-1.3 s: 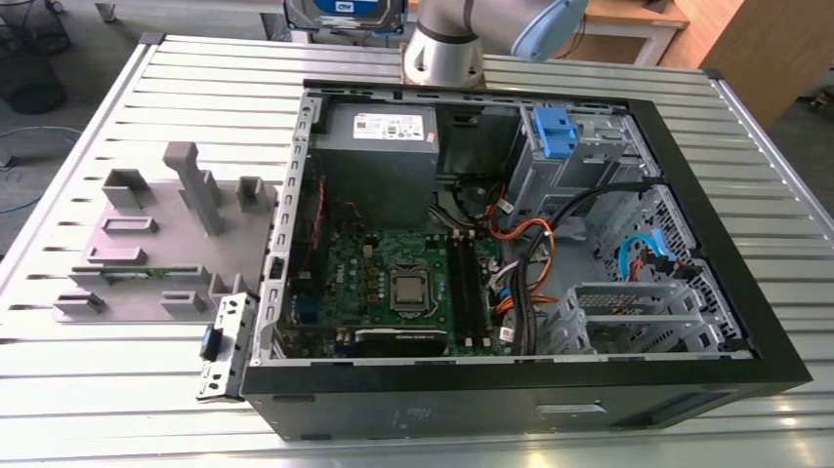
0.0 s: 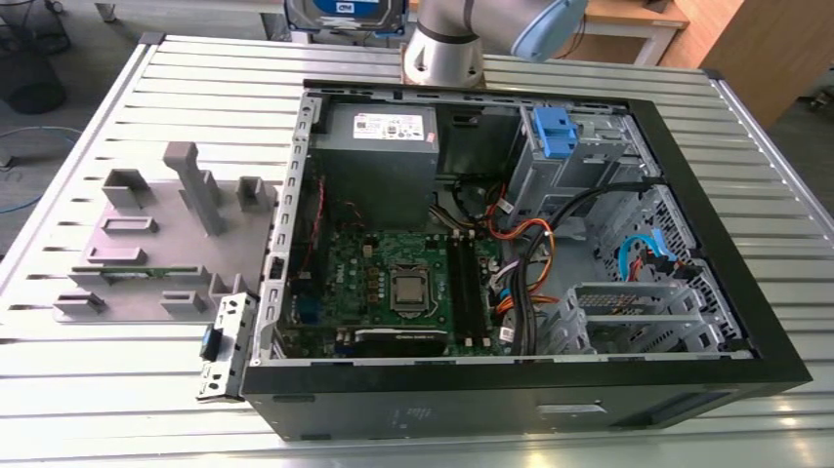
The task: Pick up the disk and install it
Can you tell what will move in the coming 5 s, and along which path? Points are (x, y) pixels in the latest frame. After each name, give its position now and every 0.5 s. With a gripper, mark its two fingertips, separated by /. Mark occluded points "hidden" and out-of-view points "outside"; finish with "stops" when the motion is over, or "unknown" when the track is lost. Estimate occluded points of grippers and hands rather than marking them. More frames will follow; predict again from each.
hard disk in blue caddy: (345, 8) (348, 11) (350, 14) (352, 16) (359, 19) (372, 22) (384, 24) (387, 25) (391, 26) (394, 28) (397, 29)

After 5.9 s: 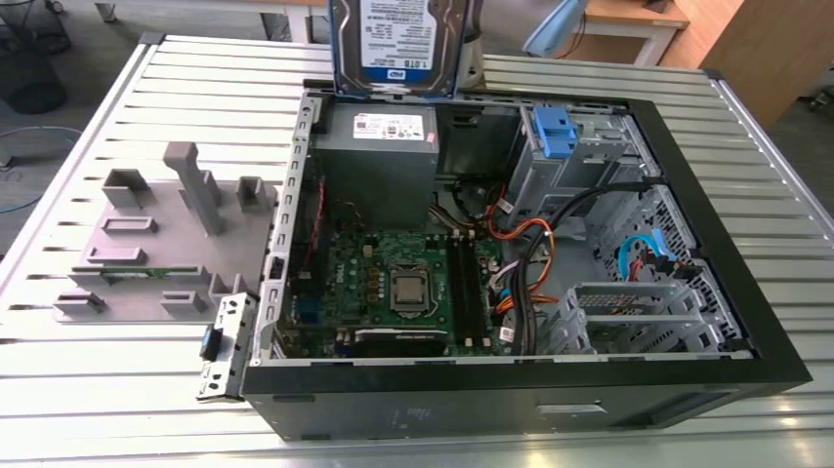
hard disk in blue caddy: (397, 34) (397, 37) (398, 41) (398, 46) (399, 51) (399, 56) (400, 61) (400, 69) (402, 75) stops
black robot gripper: outside outside outside outside outside outside (405, 10)/(405, 0) (405, 19)/(405, 4) (406, 27)/(406, 9) stops

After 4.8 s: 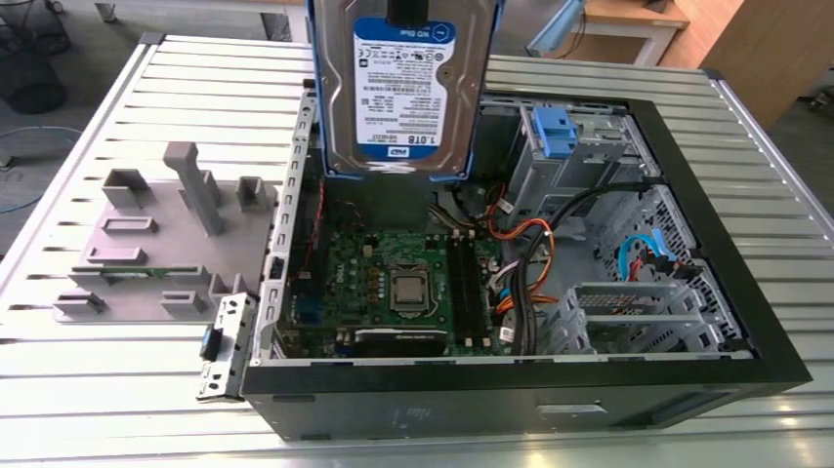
hard disk in blue caddy: (403, 75) (403, 79) (403, 82) (410, 86) (415, 89) (417, 90) (419, 101) (420, 113) (422, 124) (424, 137) (424, 142)
black robot gripper: (407, 27)/(407, 9) (407, 35)/(407, 16) (407, 40)/(407, 21) (414, 49)/(414, 29) (419, 52)/(419, 32) (421, 53)/(421, 32) (423, 68)/(423, 46) (426, 82)/(426, 59) (428, 97)/(428, 73) (430, 112)/(430, 87) (430, 117)/(430, 92)

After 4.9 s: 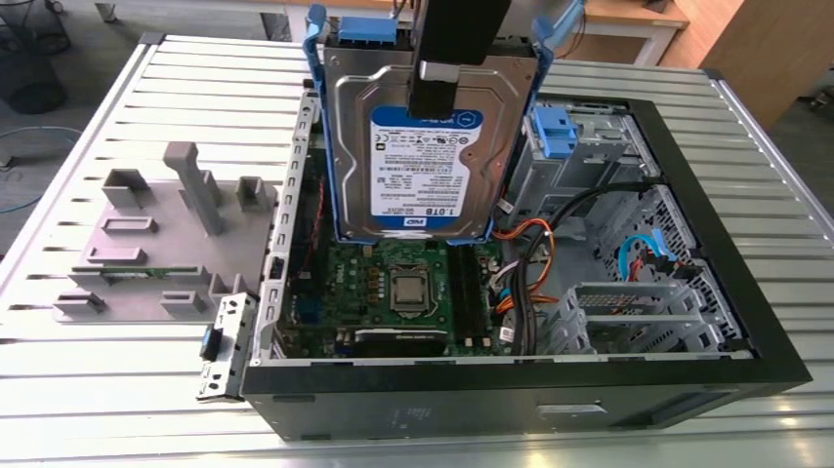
hard disk in blue caddy: (424, 142) (424, 142) (424, 142) (431, 143) (448, 143) (470, 143) (501, 144) (533, 145) (566, 146) (594, 147) (625, 147)
black robot gripper: (430, 117)/(430, 92) (430, 118)/(430, 93) (430, 118)/(430, 94) (437, 119)/(437, 95) (455, 120)/(453, 95) (480, 121)/(477, 96) (515, 122)/(511, 97) (551, 124)/(546, 99) (586, 126)/(581, 101) (620, 128)/(614, 103) (655, 129)/(648, 104)

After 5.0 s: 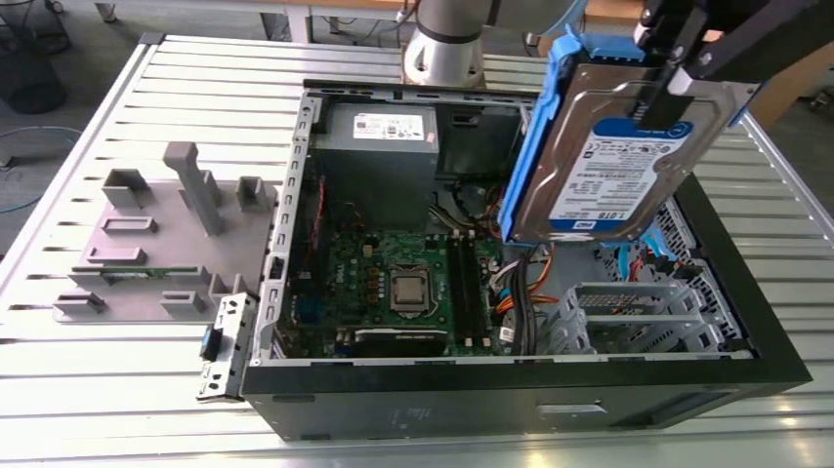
hard disk in blue caddy: (625, 147) (654, 148) (683, 149) (711, 151) (725, 152) (729, 150) (731, 155) (734, 165) (732, 172) (730, 177) (727, 183)
black robot gripper: (655, 129)/(648, 104) (688, 131)/(679, 106) (720, 132)/(710, 107) (750, 134)/(740, 109) (767, 135)/(757, 110) (772, 134)/(761, 109) (774, 140)/(764, 115) (779, 151)/(769, 126) (779, 158)/(769, 134) (777, 165)/(767, 140) (774, 171)/(764, 146)

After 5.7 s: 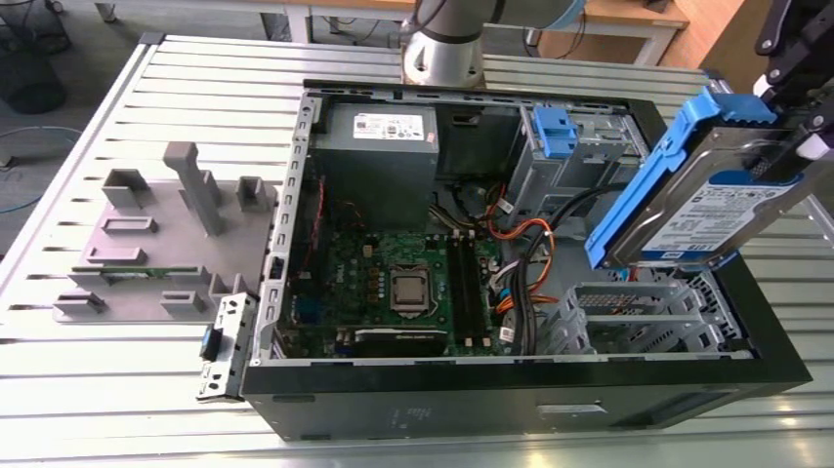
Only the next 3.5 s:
hard disk in blue caddy: (723, 190) (718, 202) (713, 215) (707, 228) (702, 238) (700, 241) (698, 246) (698, 248)
black robot gripper: (770, 179)/(760, 155) (767, 194)/(755, 169) (763, 208)/(751, 183) (760, 222)/(747, 197) (755, 234)/(742, 209) (752, 238)/(740, 213) (749, 243)/(737, 218) (749, 246)/(736, 221)

